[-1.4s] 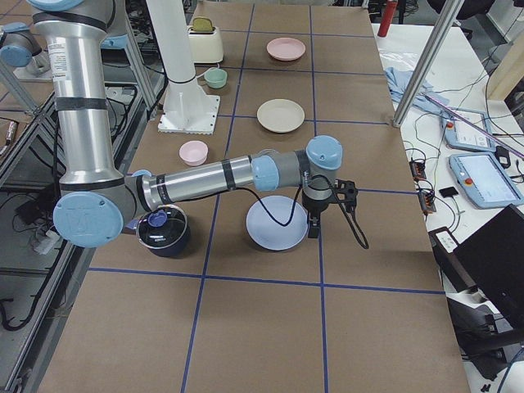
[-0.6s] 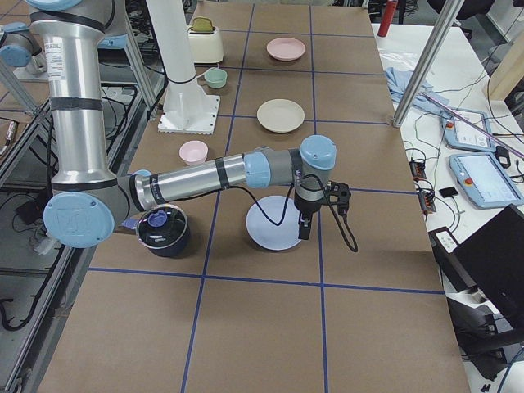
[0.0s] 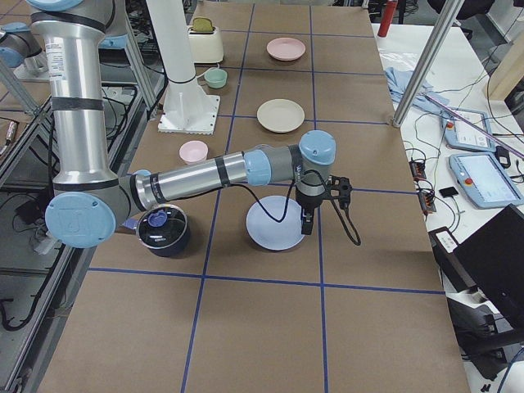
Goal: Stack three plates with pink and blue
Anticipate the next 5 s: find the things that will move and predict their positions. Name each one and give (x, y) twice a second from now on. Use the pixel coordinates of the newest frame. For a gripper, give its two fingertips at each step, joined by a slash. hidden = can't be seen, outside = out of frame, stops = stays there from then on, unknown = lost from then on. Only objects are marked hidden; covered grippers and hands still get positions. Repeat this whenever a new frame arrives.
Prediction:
pink plate: (286, 49) (286, 49) (286, 49) (286, 49) (286, 49) (286, 49) (286, 49) (286, 49) (284, 50) (287, 54) (293, 60)
robot's left gripper: outside outside outside outside (299, 16)/(294, 21) (294, 30)/(290, 35) (293, 37)/(289, 42) (291, 40)/(289, 43) (290, 42)/(290, 42) (296, 42)/(296, 43) (297, 57)/(296, 57)
robot's right gripper: (306, 208)/(305, 233) (302, 210)/(303, 235) (296, 211)/(297, 236) (292, 210)/(295, 233) (292, 209)/(295, 233) (293, 209)/(295, 233) (293, 207)/(295, 231) (292, 205)/(295, 229) stops

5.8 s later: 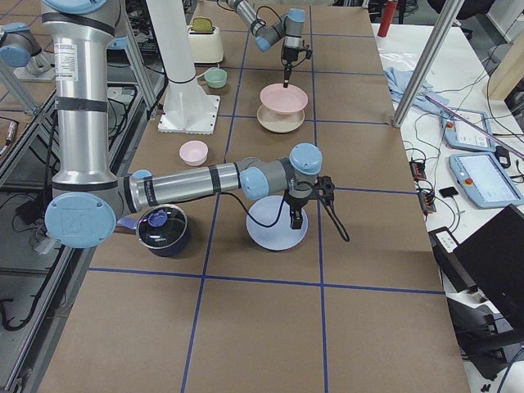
pink plate: (283, 98) (280, 105) (280, 110) (281, 114) stops
blue plate: (277, 223) (277, 223) (277, 223) (277, 223) (277, 223) (277, 223) (277, 223) (277, 223) (277, 218) (283, 190) (290, 156)
robot's right gripper: (291, 202)/(293, 226) (290, 201)/(293, 225) (290, 200)/(293, 224) (290, 200)/(293, 224) (287, 201)/(290, 225) (282, 219)/(284, 243) (284, 235)/(285, 259) (280, 237)/(282, 259) (281, 241)/(281, 248) (281, 225)/(281, 227) (291, 187)/(291, 188)

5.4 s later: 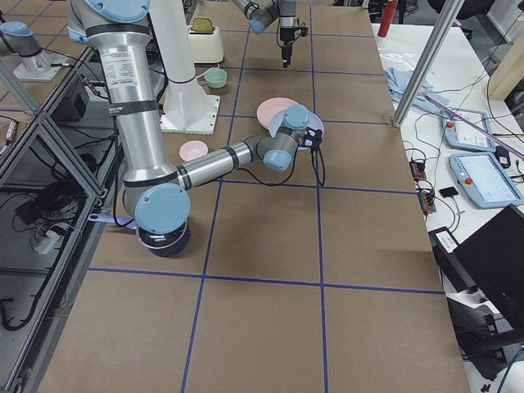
blue plate: (296, 129) (290, 119) (283, 108) (281, 107) (281, 111) stops
robot's left gripper: (289, 65)/(286, 68) (290, 55)/(286, 58) (290, 54)/(286, 57) (290, 54)/(286, 57) (290, 54)/(286, 57) (292, 51)/(288, 54) (300, 32)/(294, 37) (308, 4)/(302, 10) outside outside outside
robot's right gripper: (290, 149)/(289, 150) (278, 122)/(277, 123) (271, 121)/(271, 122) (272, 122)/(271, 122) (273, 119)/(270, 126) (285, 120)/(277, 137) (292, 157)/(286, 176) (289, 205)/(287, 228) (288, 224)/(287, 249) (289, 234)/(289, 260) (292, 232)/(294, 260)

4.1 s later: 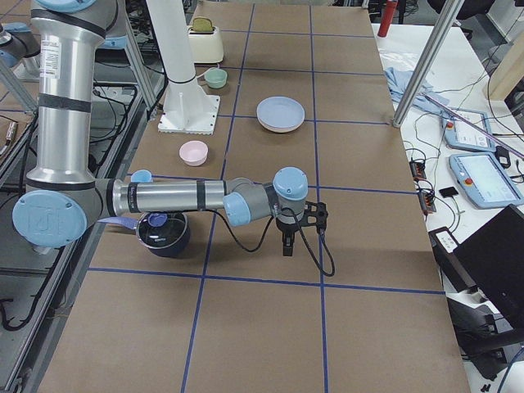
robot's right gripper: (289, 226)/(288, 252) (290, 234)/(290, 260) (292, 233)/(294, 260) (293, 233)/(296, 261) (293, 232)/(296, 260) (294, 230)/(297, 258) (291, 230)/(293, 258) (292, 228)/(294, 256) (292, 228)/(294, 255) (291, 225)/(295, 252) (289, 232)/(292, 258)

